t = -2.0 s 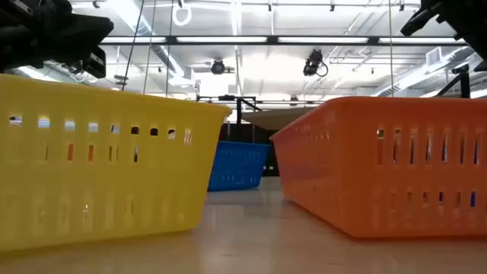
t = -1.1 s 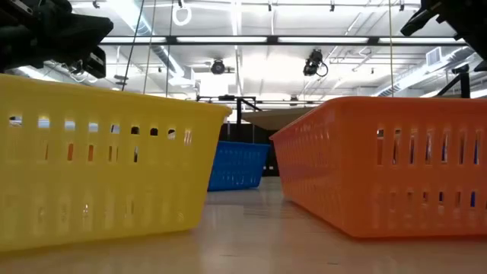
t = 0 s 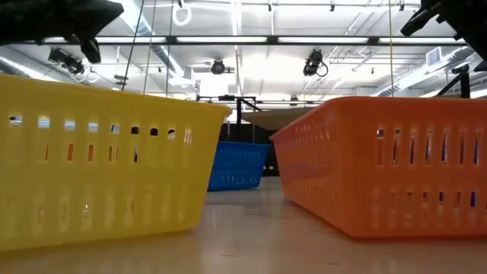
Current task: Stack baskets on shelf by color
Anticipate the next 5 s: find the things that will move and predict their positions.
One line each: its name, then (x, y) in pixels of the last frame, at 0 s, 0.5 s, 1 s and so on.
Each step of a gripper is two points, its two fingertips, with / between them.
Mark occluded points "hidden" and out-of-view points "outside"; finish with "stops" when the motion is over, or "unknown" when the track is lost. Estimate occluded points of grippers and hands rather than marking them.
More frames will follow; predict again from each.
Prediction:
orange plastic basket: (85, 171) (85, 171) (85, 171) (85, 171) (85, 171) (85, 171) (85, 171) (85, 171) (92, 164) (100, 154) (109, 145)
robot's left gripper: (127, 9)/(125, 5) outside outside outside outside (165, 13)/outside (125, 65)/(141, 57) (109, 120)/(133, 113) (99, 141)/(125, 137) (100, 167)/(119, 166) (122, 158)/(123, 158)

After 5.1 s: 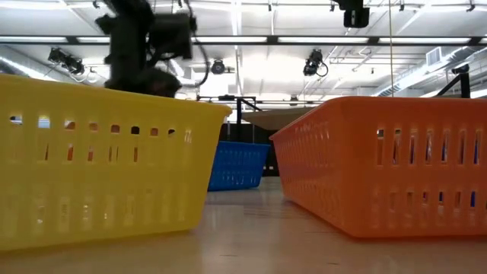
orange plastic basket: (110, 143) (178, 62) (229, 37) (266, 51) (269, 75) (272, 77) (295, 94) stops
robot's left gripper: (135, 145)/(135, 145) (199, 41)/(200, 41) (247, 21)/(248, 21) (280, 37)/(280, 37) (284, 64)/(284, 64) (276, 73)/(282, 69) (273, 74)/(285, 66) (269, 47)/(281, 35) outside outside outside
robot's right gripper: outside outside outside outside outside outside outside outside/(356, 1) (334, 8)/(330, 28) (333, 26)/(325, 40) (330, 67)/(323, 72)

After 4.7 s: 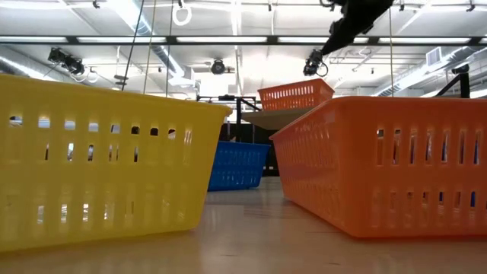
orange plastic basket: (295, 94) (295, 94) (302, 94) (322, 93) (318, 88) (303, 90) (287, 95) (280, 97) stops
robot's left gripper: outside outside outside outside outside outside outside outside outside outside (257, 15)/(264, 5)
robot's right gripper: (327, 44)/(321, 52) (324, 60)/(317, 63) (335, 84)/(326, 86) (332, 96)/(329, 97) (317, 82)/(317, 82) (277, 88)/(277, 88) (266, 90)/(268, 93) (265, 87)/(269, 94) (278, 58)/(282, 68) (315, 29)/(318, 40) outside/(358, 12)

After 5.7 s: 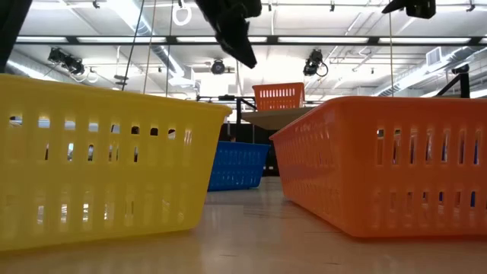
robot's left gripper: (255, 69)/(257, 65) (265, 81)/(265, 81) (261, 87)/(260, 88) (261, 91)/(260, 92) (258, 93)/(257, 94) (258, 93)/(256, 95) (261, 91)/(259, 93) (258, 89)/(257, 92) (259, 40)/(261, 36) (218, 82)/(230, 69) (219, 120)/(236, 104)
robot's right gripper: outside/(384, 7) outside/(385, 7) outside/(385, 6) outside/(385, 6) outside/(386, 6) outside/(386, 4) outside/(386, 4) outside/(386, 4) outside outside outside

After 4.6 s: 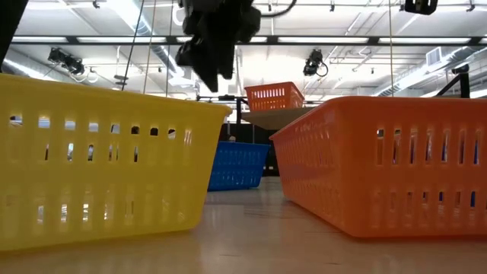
blue plastic basket: (227, 165) (227, 165) (227, 165) (221, 165) (243, 116) (298, 27) (337, 34) (337, 59) (326, 89) stops
robot's left gripper: (215, 95)/(228, 81) (214, 131)/(230, 118) (222, 139)/(237, 128) (214, 165)/(220, 163) (239, 85)/(240, 84) (281, 3)/(281, 2) (331, 14)/(331, 14) (330, 71)/(330, 71) (321, 77)/(322, 78) (329, 34)/(331, 34) outside
robot's right gripper: outside outside outside outside/(405, 2) outside/(401, 3) outside outside outside outside outside outside/(403, 12)

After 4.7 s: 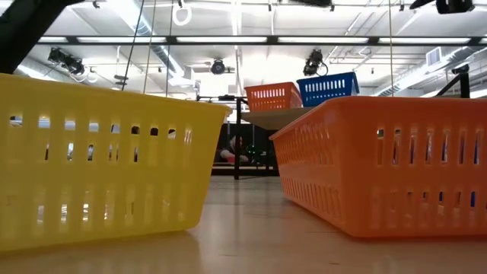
robot's left gripper: (325, 5)/(329, 2) outside outside outside outside outside outside outside outside outside outside
robot's right gripper: outside/(412, 3) (390, 9)/(394, 23) (396, 52)/(399, 57) (370, 79)/(375, 82) (361, 88)/(367, 91) (384, 74)/(390, 79) (418, 9)/(422, 25) outside outside outside outside

